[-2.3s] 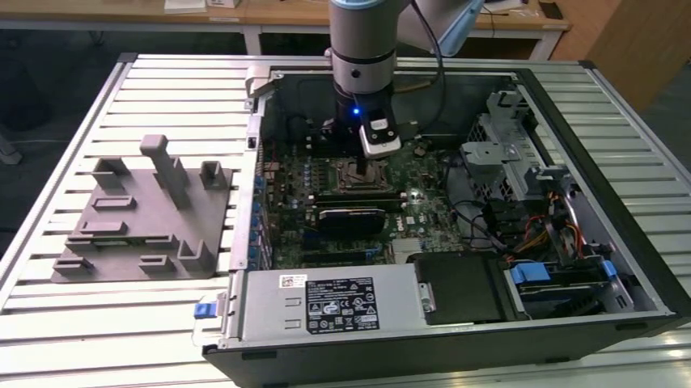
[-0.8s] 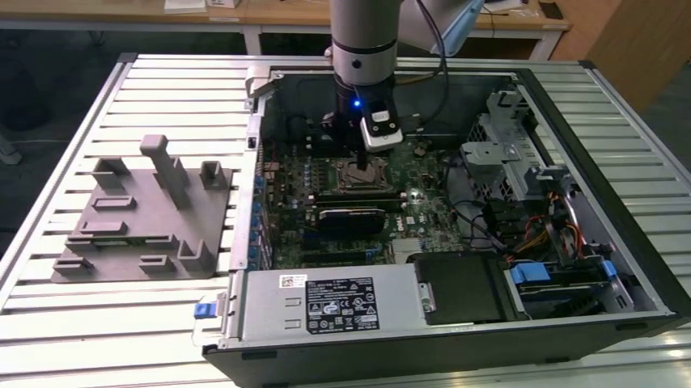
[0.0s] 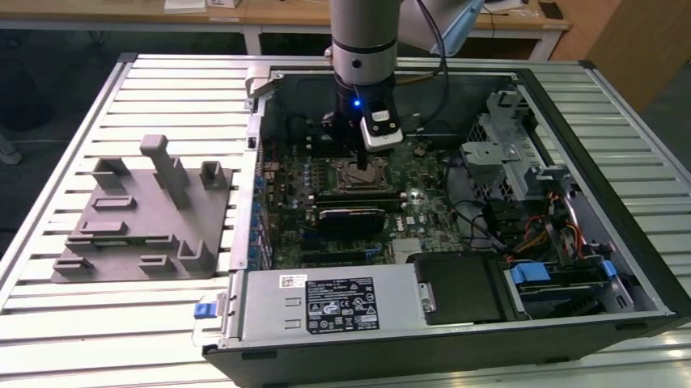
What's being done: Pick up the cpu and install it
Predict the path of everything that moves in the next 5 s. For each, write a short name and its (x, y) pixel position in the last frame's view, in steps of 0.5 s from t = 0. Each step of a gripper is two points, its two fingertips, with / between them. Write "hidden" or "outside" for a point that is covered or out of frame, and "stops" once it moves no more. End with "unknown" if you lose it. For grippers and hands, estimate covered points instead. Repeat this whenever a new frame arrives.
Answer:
gripper: (362, 169)/(362, 169) (362, 169)/(362, 169) (363, 167)/(362, 166) (363, 163)/(363, 163) (363, 162)/(363, 162) (363, 164)/(363, 163) (364, 168)/(363, 168) (364, 174)/(364, 174) (365, 180)/(364, 180) (364, 184)/(364, 184) (363, 185)/(362, 185)

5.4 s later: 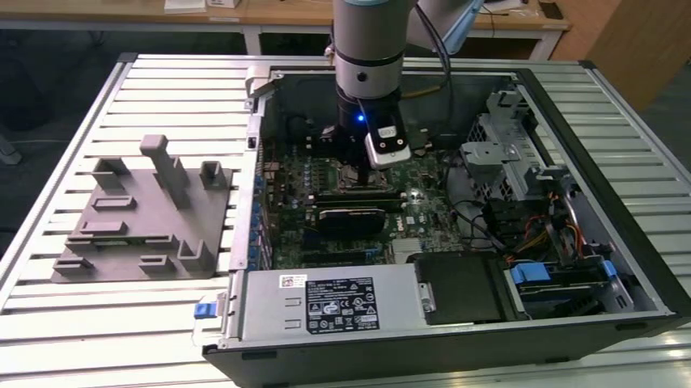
gripper: (363, 185)/(362, 185) (359, 185)/(358, 185) (355, 186)/(355, 186) (354, 189)/(353, 189) (352, 191)/(352, 191) (350, 190)/(350, 190) (350, 192)/(349, 192) (347, 191)/(346, 191) (344, 191)/(343, 191) stops

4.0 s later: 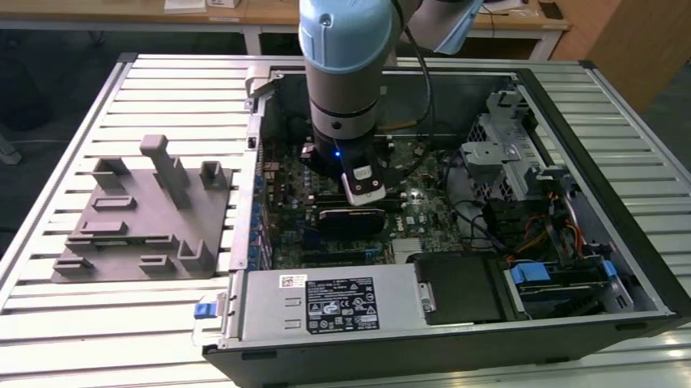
gripper: (344, 191)/(343, 191) (340, 192)/(339, 192) (339, 190)/(338, 190) (338, 191)/(338, 190) (337, 192)/(337, 191) (337, 191)/(337, 191) (337, 185)/(337, 185) (340, 184)/(340, 184) (347, 185)/(347, 185) (351, 183)/(351, 183) (355, 182)/(354, 182)

